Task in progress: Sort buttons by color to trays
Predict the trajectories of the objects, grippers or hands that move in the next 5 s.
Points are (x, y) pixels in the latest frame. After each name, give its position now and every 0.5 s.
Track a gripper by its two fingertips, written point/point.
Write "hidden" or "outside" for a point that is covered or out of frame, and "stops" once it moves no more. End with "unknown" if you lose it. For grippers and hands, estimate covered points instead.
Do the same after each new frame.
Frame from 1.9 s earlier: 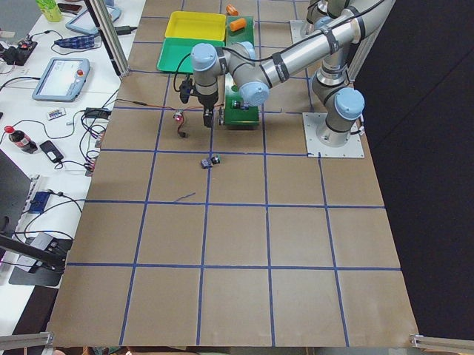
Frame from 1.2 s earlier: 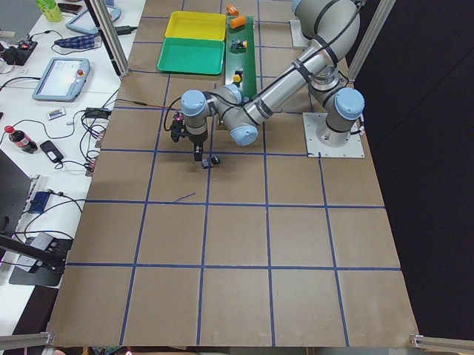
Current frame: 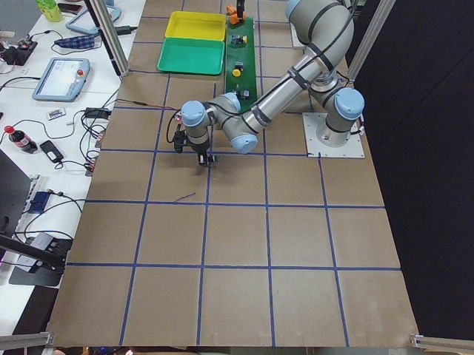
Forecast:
green push button with black body: (208, 159) (212, 140) (217, 122) (223, 116) (230, 110) (233, 107) (233, 105) (233, 103) (233, 100) (233, 97) (233, 95)
green push button with black body: (241, 94) (241, 92) (241, 89) (241, 88) (241, 86) (241, 84) (241, 81) (241, 79) (241, 76) (241, 74) (240, 72)
yellow push button: (238, 70) hidden hidden hidden hidden hidden hidden (237, 56) (237, 54) (237, 52) (237, 50)
yellow push button: (238, 40) (238, 38) (238, 37) (238, 36) (238, 34) (229, 28) (214, 18) (205, 13) hidden hidden hidden
orange cylinder: (237, 18) (236, 16) (236, 15) (235, 13) (235, 11) (236, 10) (239, 8) (240, 7) hidden hidden hidden
robot's left gripper: (205, 165)/(205, 157) (205, 150)/(202, 143) (219, 128)/(214, 122) (234, 119)/(227, 115) (237, 111)/(229, 109) (238, 110)/(227, 108) (234, 105)/(216, 97) (223, 96)/(213, 81) (222, 81)/(219, 66) (223, 71)/(223, 56) (225, 67)/(227, 52)
robot's right gripper: (240, 23)/(242, 12) (245, 34)/(246, 24) (242, 36)/(244, 26) (242, 39)/(243, 30) (242, 38)/(242, 34) (235, 31)/(235, 27) (215, 19)/(216, 16) (210, 17)/(210, 14) (212, 21)/(212, 15) (214, 18)/(214, 9) (227, 16)/(226, 7)

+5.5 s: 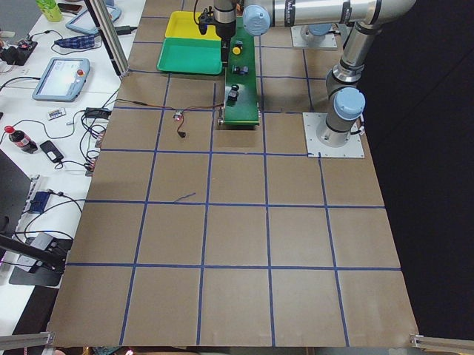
green push button with black body: (233, 94) (233, 92) (233, 90) (233, 87) (233, 85) (233, 83) (233, 80) (233, 77) (233, 75) (233, 72) (233, 70)
green push button with black body: (240, 70) (240, 68) (240, 66) (240, 64) (240, 61) (240, 59) (240, 57) (240, 55) (240, 53) stops
yellow push button: (237, 48) (237, 46) (237, 44) (237, 42) (237, 40) (237, 38) hidden hidden hidden hidden hidden
robot's right gripper: (246, 23)/(242, 14) (248, 26)/(244, 17) (245, 29)/(240, 20) (247, 31)/(237, 23) (247, 33)/(234, 30) (244, 35)/(232, 32) (242, 36)/(231, 34) (238, 35)/(232, 34) (225, 26)/(218, 24) (209, 18)/(202, 17) (204, 16)/(198, 15)

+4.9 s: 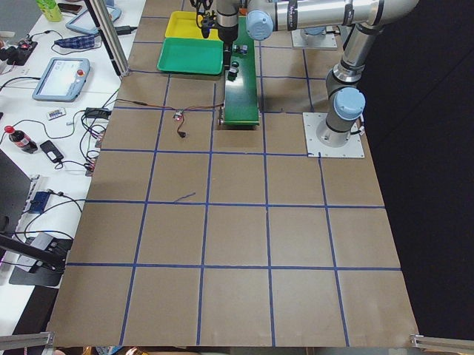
green push button with black body: (233, 70) (233, 69) (233, 67) (233, 65) (233, 63) (233, 61) (233, 59) (233, 56) (233, 53) (233, 51) hidden
green push button with black body: (240, 50) (240, 48) (240, 47) (240, 45) (240, 43) (240, 41) (240, 39) (240, 37) hidden hidden hidden
robot's right gripper: (204, 16)/(198, 15) (206, 16)/(200, 15) (208, 15)/(201, 15) (212, 14)/(199, 13) (219, 13)/(207, 10) (228, 18)/(219, 13) (233, 25)/(225, 20) (236, 32)/(229, 25) (241, 39)/(235, 32) (240, 38)/(236, 34) (225, 30)/(222, 26)

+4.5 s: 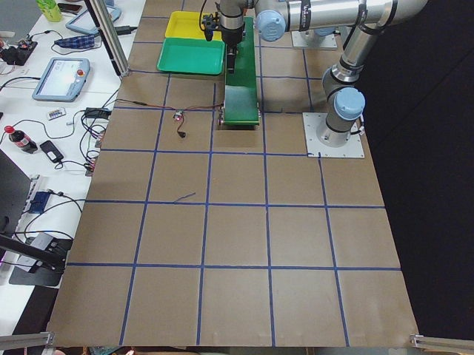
green push button with black body: (233, 51) hidden hidden hidden hidden hidden hidden hidden hidden (201, 31) (198, 46)
robot's right gripper: (239, 38)/(236, 34) (224, 30)/(221, 26) (207, 27)/(203, 23) (207, 27)/(199, 20) (214, 27)/(206, 20) (233, 33)/(223, 27) (239, 40)/(229, 35) (236, 41)/(230, 38) (218, 29)/(213, 26) (205, 25)/(200, 22) (207, 25)/(198, 18)

